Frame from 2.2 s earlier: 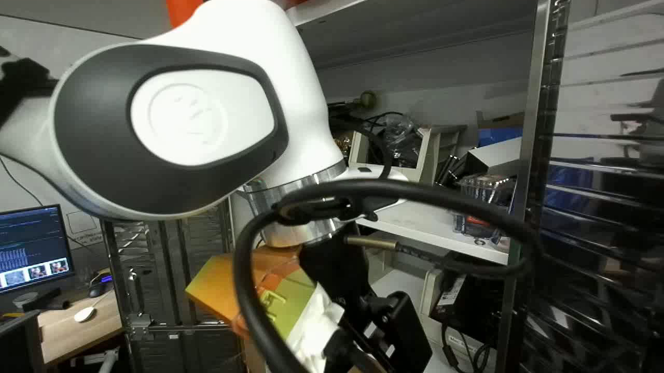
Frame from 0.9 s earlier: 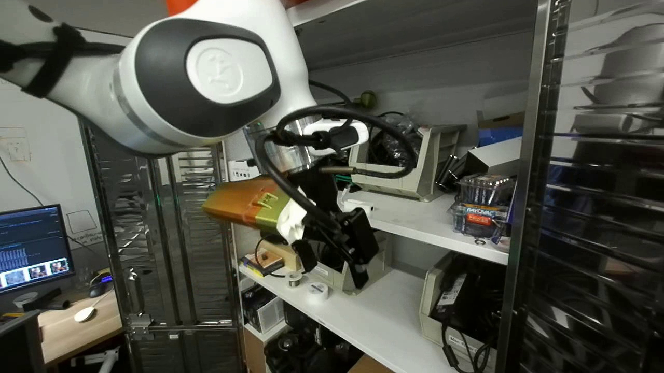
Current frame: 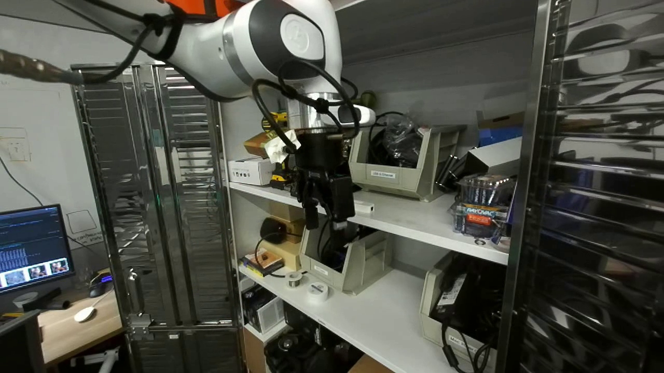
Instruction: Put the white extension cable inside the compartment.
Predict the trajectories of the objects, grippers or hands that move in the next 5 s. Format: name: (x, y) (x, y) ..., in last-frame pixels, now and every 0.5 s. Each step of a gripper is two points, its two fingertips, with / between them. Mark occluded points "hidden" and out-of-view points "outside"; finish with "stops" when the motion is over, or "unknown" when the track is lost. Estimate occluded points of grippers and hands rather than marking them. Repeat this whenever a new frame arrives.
white extension cable adapter: (359, 207) (359, 207) (359, 207) (359, 207) (359, 207) (359, 207) (359, 207) (358, 207) (358, 202) (363, 189) (367, 179)
gripper: (339, 244)/(314, 230) (342, 237)/(322, 225) (346, 237)/(325, 225) (341, 238)/(325, 223) (353, 215)/(349, 199) (357, 207)/(358, 192) (354, 212)/(355, 200) (360, 213)/(361, 208) (361, 210)/(361, 206) (368, 193)/(369, 189) (371, 186)/(374, 179)

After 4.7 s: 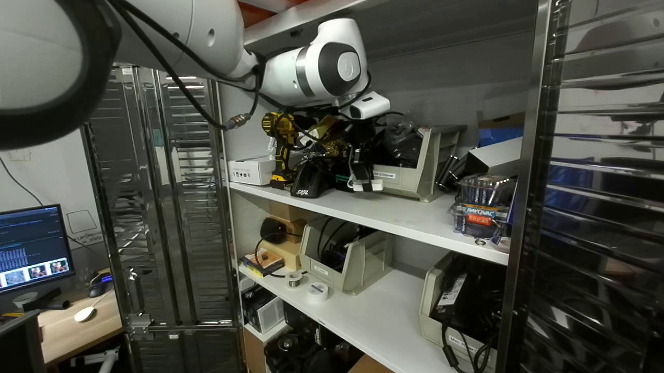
white extension cable adapter: (365, 184) (368, 177) (373, 165) (378, 148) (387, 143) (395, 142) (394, 151) (394, 153) (396, 158) stops
gripper: (370, 191)/(371, 185) (370, 186)/(374, 179) (374, 175)/(377, 166) (377, 154)/(380, 145) (382, 142)/(385, 133) (397, 146)/(400, 135) (396, 144)/(404, 117) (387, 149)/(392, 124) (394, 165)/(397, 142) (406, 165)/(404, 144) (378, 186)/(367, 172)

